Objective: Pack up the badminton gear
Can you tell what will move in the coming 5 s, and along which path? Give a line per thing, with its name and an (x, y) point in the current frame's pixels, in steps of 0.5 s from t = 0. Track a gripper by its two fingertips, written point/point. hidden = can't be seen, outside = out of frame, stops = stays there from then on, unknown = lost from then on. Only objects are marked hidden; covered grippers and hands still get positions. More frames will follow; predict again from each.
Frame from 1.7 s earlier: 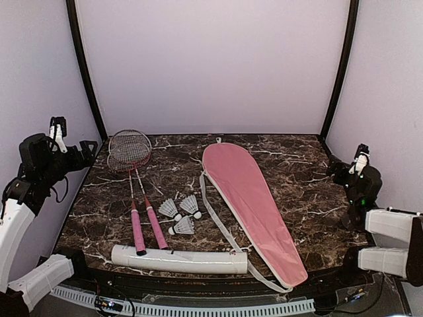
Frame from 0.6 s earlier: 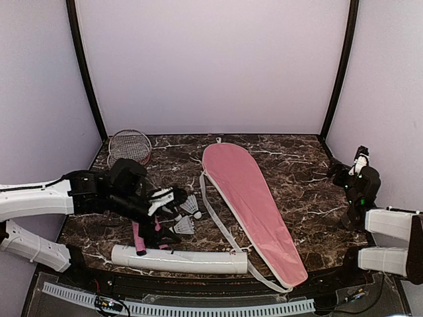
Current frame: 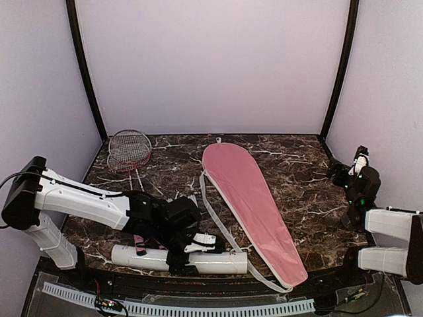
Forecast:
white shuttlecock tube: (179, 260) (181, 264) (184, 269) (179, 256) (165, 229) (167, 230) (167, 231) stops
clear plastic tube lid: (245, 263) (248, 266) (252, 270) (247, 249) (226, 215) (227, 218) (228, 220) (229, 223) stops
robot's left gripper: (201, 249)/(197, 275) (203, 257)/(199, 280) (207, 267)/(206, 285) (208, 248)/(208, 267) (181, 220)/(183, 241) (184, 220)/(185, 241) (186, 225)/(186, 246) stops
robot's right gripper: (331, 158)/(352, 165) (331, 158)/(352, 165) (331, 158)/(352, 165) (328, 156)/(349, 163) (294, 159)/(305, 160) (256, 210)/(258, 208) (230, 211)/(233, 209) (236, 208)/(239, 206) (229, 223)/(232, 221) (229, 218)/(231, 217) (227, 218)/(228, 217)

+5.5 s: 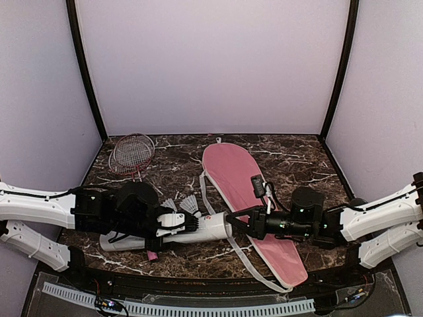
white shuttlecock tube: (166, 234) (166, 235) (167, 235) (167, 236) (166, 234) (156, 222) (147, 212) (139, 203) stops
clear plastic tube lid: (228, 225) (227, 223) (226, 221) (228, 221) (236, 213) (240, 218) (226, 236) (210, 255) stops
robot's left gripper: (184, 225)/(184, 246) (184, 226)/(184, 248) (198, 219)/(199, 248) (202, 222)/(202, 244) (200, 223)/(201, 244) (188, 206)/(192, 226) (162, 175)/(172, 194) stops
robot's right gripper: (227, 218)/(229, 217) (228, 218)/(228, 218) (228, 217)/(228, 217) (231, 217)/(231, 217) (244, 208)/(244, 208) (249, 214)/(249, 214) (228, 245)/(228, 245) (217, 250)/(218, 249) (215, 253)/(221, 249) (200, 244)/(208, 241) (186, 231)/(194, 228)

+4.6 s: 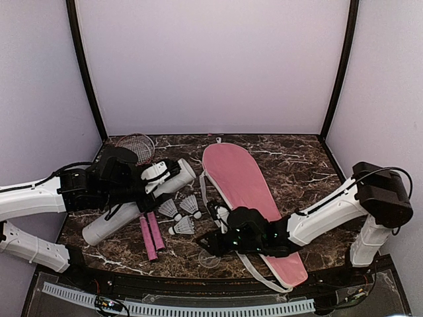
white shuttlecock tube: (139, 203) (140, 204) (140, 204) (140, 204) (143, 208) (148, 213) (153, 219) (155, 223) (156, 226) (156, 225) (142, 211)
white shuttlecock: (183, 227) (183, 227) (183, 229) (185, 238) (211, 210) (228, 193) (221, 197) (209, 205) hidden hidden hidden
robot's left gripper: (163, 176)/(172, 195) (164, 178)/(173, 197) (165, 178)/(173, 197) (165, 178)/(173, 197) (166, 179)/(174, 199) (175, 191)/(179, 212) (182, 203)/(184, 224) (186, 209)/(186, 231) (187, 213)/(187, 235) (186, 211)/(187, 233) (169, 187)/(176, 205)
robot's right gripper: (197, 240)/(205, 237) (186, 229)/(193, 226) (182, 227)/(187, 225) (186, 239)/(186, 239) (205, 226)/(205, 226) (239, 188)/(239, 188) (227, 198)/(227, 198) (210, 209)/(210, 209) (201, 213)/(201, 213) (199, 212)/(201, 209) (224, 183)/(233, 178)

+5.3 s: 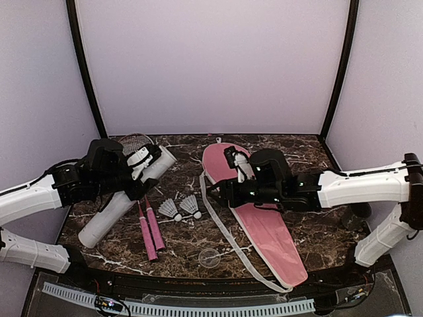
white shuttlecock tube: (127, 197) (125, 195) (125, 195) (126, 196) (127, 196) (127, 196) (136, 200) (147, 208) (150, 213) stops
white shuttlecock: (191, 206) (191, 206) (201, 215) (210, 226) (211, 229) (214, 227) (223, 212) (224, 183) (213, 176) (202, 186) hidden
robot's left gripper: (146, 167)/(158, 182) (141, 162)/(153, 176) (141, 162)/(154, 176) (144, 164)/(156, 178) (145, 165)/(157, 179) (145, 165)/(157, 179) (154, 171)/(164, 186) (175, 191)/(178, 211) (176, 194)/(179, 214) (178, 196)/(180, 216) (179, 198)/(181, 217)
robot's right gripper: (207, 191)/(221, 188) (183, 189)/(202, 188) (186, 198)/(204, 196) (203, 219)/(220, 214) (208, 219)/(222, 213) (218, 220)/(223, 218) (232, 218)/(232, 218) (235, 161)/(235, 161) (221, 170)/(221, 170) (200, 182)/(200, 182) (191, 190)/(191, 190)

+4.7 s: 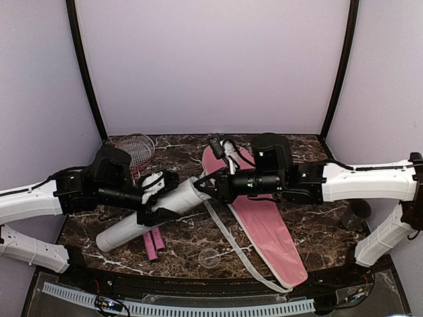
white shuttlecock tube: (151, 215) (151, 216) (143, 207) (126, 194) (121, 190) stops
white shuttlecock: (170, 210) hidden (170, 210) (170, 210) (170, 210) (169, 211) (179, 215) (210, 227) (213, 228) (213, 235) (214, 238)
robot's left gripper: (178, 196)/(181, 216) (179, 198)/(181, 218) (169, 184)/(176, 202) (139, 162)/(152, 174) (134, 155)/(147, 167) (134, 155)/(148, 167) (135, 156)/(149, 168) stops
robot's right gripper: (194, 186)/(195, 186) (190, 193)/(190, 193) (213, 166)/(226, 162) (207, 195)/(219, 191) (176, 214)/(186, 208) (170, 220)/(176, 215) (187, 225)/(191, 221) (211, 238)/(223, 230) (193, 212)/(207, 203) (199, 226)/(206, 219) (206, 230)/(214, 221)

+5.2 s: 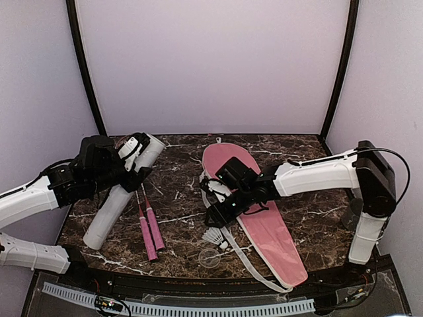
white shuttlecock tube: (123, 192) (123, 192) (124, 192) (124, 192) (124, 192) (124, 192) (125, 193) (125, 193) (125, 193) (126, 193) (131, 195)
white shuttlecock: (215, 238) (215, 238) (224, 244) (233, 248) (242, 250) (241, 249) (226, 244) (223, 244) (226, 245) (233, 242) (236, 227)
robot's left gripper: (137, 158)/(151, 170) (137, 158)/(151, 170) (138, 158)/(151, 170) (138, 158)/(151, 170) (138, 158)/(152, 171) (139, 159)/(152, 171) (139, 159)/(153, 172) (140, 160)/(153, 172) (140, 160)/(153, 172) (141, 160)/(154, 172) (159, 172)/(169, 187)
robot's right gripper: (206, 224)/(218, 216) (207, 223)/(221, 216) (219, 231)/(230, 226) (233, 236)/(242, 231) (242, 242)/(252, 237) (247, 231)/(259, 228) (235, 235)/(248, 231) (215, 230)/(227, 223) (221, 240)/(229, 235) (230, 242)/(230, 242) (240, 211)/(241, 211)

